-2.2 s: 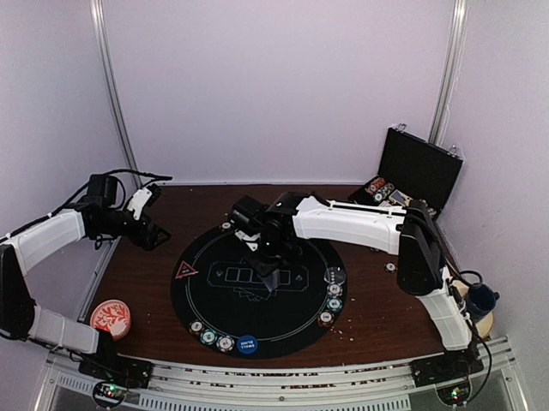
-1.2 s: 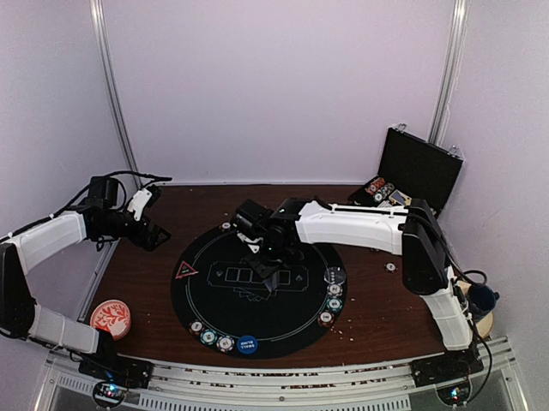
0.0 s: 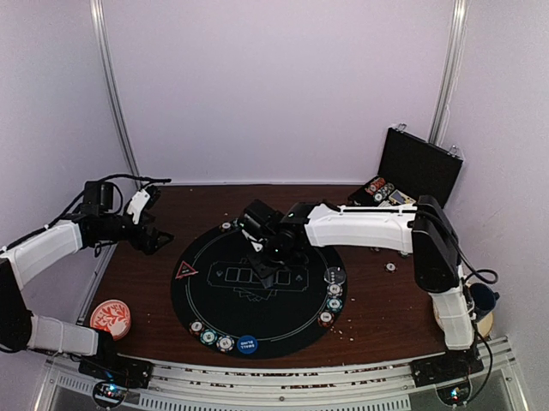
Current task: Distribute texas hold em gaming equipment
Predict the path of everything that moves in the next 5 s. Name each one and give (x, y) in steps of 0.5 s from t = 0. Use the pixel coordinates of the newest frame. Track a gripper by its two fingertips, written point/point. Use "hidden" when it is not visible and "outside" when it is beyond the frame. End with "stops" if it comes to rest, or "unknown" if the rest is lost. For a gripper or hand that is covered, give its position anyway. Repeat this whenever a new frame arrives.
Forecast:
deck of blue-backed cards: (267, 277) (253, 258) (241, 248) (229, 252) (220, 255) (216, 257) (216, 258) (215, 260) (213, 265) (212, 270) (213, 271)
blue-backed playing card: (267, 277) (253, 258) (241, 248) (229, 252) (220, 255) (216, 256) (216, 257) (215, 259) (213, 264) (212, 269) (213, 270)
left gripper: (173, 237)/(163, 231) (186, 256)/(179, 231) (200, 269)/(197, 231) (216, 271)/(219, 231) (226, 271)/(232, 232) (227, 271)/(234, 236) (225, 272)/(235, 241) (223, 273)/(234, 245) (219, 278)/(232, 250) (216, 282)/(230, 255) (215, 282)/(229, 257)
right gripper: (262, 278)/(273, 275) (251, 257)/(257, 259) (240, 245)/(242, 251) (228, 249)/(231, 255) (219, 250)/(221, 258) (215, 249)/(218, 258) (214, 251)/(217, 259) (214, 254)/(216, 262) (215, 260)/(217, 268) (215, 267)/(218, 274) (216, 268)/(219, 275)

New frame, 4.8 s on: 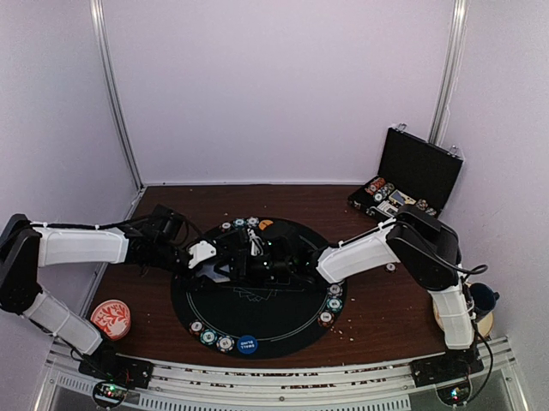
blue-backed playing card: (212, 270) (214, 271) (214, 272) (214, 274) (214, 274) (216, 274) (218, 274) (221, 274) (223, 275) (227, 276) (261, 292)
left gripper: (215, 283)/(230, 255) (215, 282)/(227, 259) stops
right gripper: (214, 268)/(217, 275) (218, 267)/(220, 276) (223, 264)/(226, 279) (216, 263)/(220, 279) (216, 268)/(220, 278) (221, 270)/(223, 276) (224, 271)/(226, 276) (228, 271)/(230, 275) (232, 271)/(234, 275) (238, 273)/(240, 276) (272, 290)/(273, 293)

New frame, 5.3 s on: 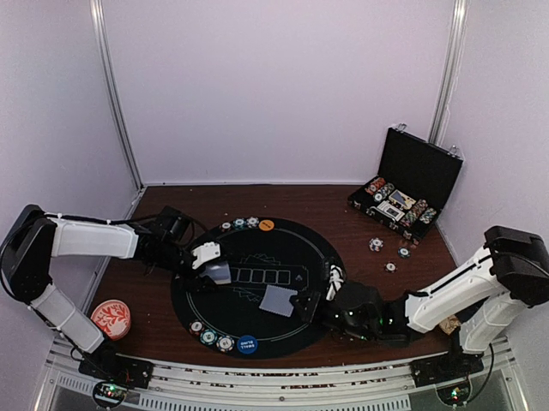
blue-backed playing card: (279, 301) (283, 321) (278, 335) (276, 338) stops
blue-backed playing card: (215, 271) (214, 269) (214, 270) (214, 270) (214, 269) (214, 267) (214, 265) (213, 264) (213, 264) (218, 264) (226, 264)
right gripper: (290, 299)/(292, 302) (293, 323)/(294, 327) (288, 337)/(289, 341) (285, 340)/(286, 343) (286, 317)/(287, 328) (263, 269)/(265, 283) (231, 252)/(234, 264) (216, 261)/(219, 270) (216, 260)/(219, 267) (221, 258)/(223, 263) (231, 256)/(233, 260)

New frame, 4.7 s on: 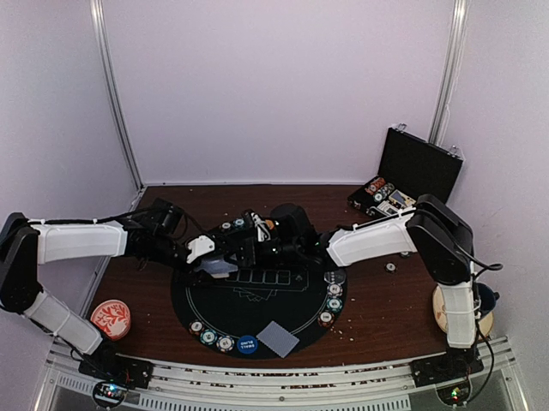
blue-backed playing card: (220, 264) (228, 264) (275, 247) (315, 243) (327, 251) (331, 254) (332, 255) (332, 256) (332, 256) hidden hidden
right gripper: (224, 258)/(226, 262) (235, 255)/(237, 259) (282, 238)/(284, 241) (321, 234)/(323, 237) (333, 242)/(335, 246) (338, 245)/(340, 249) (333, 235)/(337, 241) (304, 233)/(309, 243) (248, 247)/(251, 260) (221, 252)/(224, 265) (215, 260)/(219, 270)

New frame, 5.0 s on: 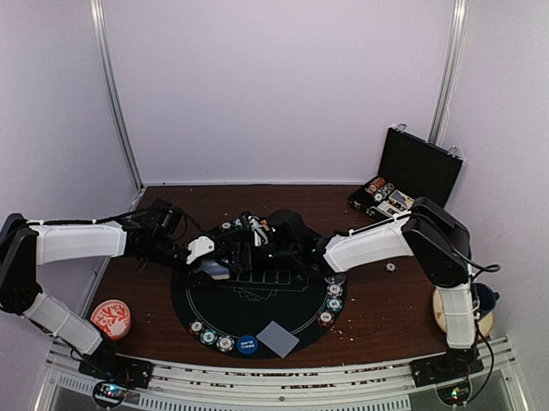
blue-backed playing card: (213, 266) (212, 267) (218, 266) (221, 266) (234, 259) (264, 240) (290, 228) (297, 225) (296, 227) (291, 228) (287, 229)
right gripper: (215, 259)/(220, 270) (213, 265)/(216, 271) (222, 261)/(224, 265) (228, 260)/(230, 264) (242, 252)/(243, 256) (271, 234)/(273, 237) (294, 229)/(295, 232) (297, 224)/(299, 227) (294, 226)/(297, 228) (289, 228)/(292, 231) (284, 231)/(287, 234)

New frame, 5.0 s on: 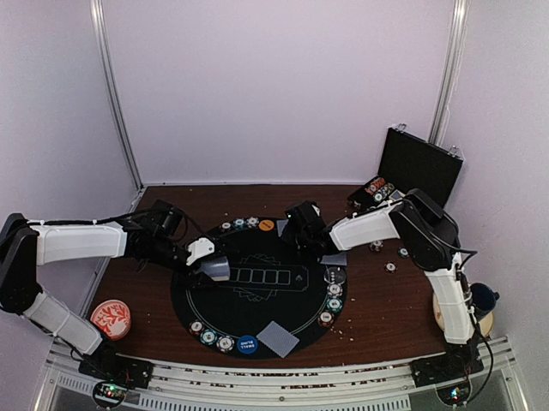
blue-backed playing card: (214, 267) (214, 267) (214, 267) (213, 267) (212, 268) (211, 268) (210, 269) (212, 269) (220, 269) (249, 267) (282, 294)
right gripper: (284, 231)/(287, 234) (281, 230)/(284, 235) (281, 224)/(282, 239) (279, 223)/(278, 246) (246, 239)/(247, 257) (222, 253)/(225, 267) (213, 261)/(217, 272) (213, 262)/(217, 269) (226, 261)/(227, 265) (255, 258)/(257, 262) (290, 287)/(292, 292)

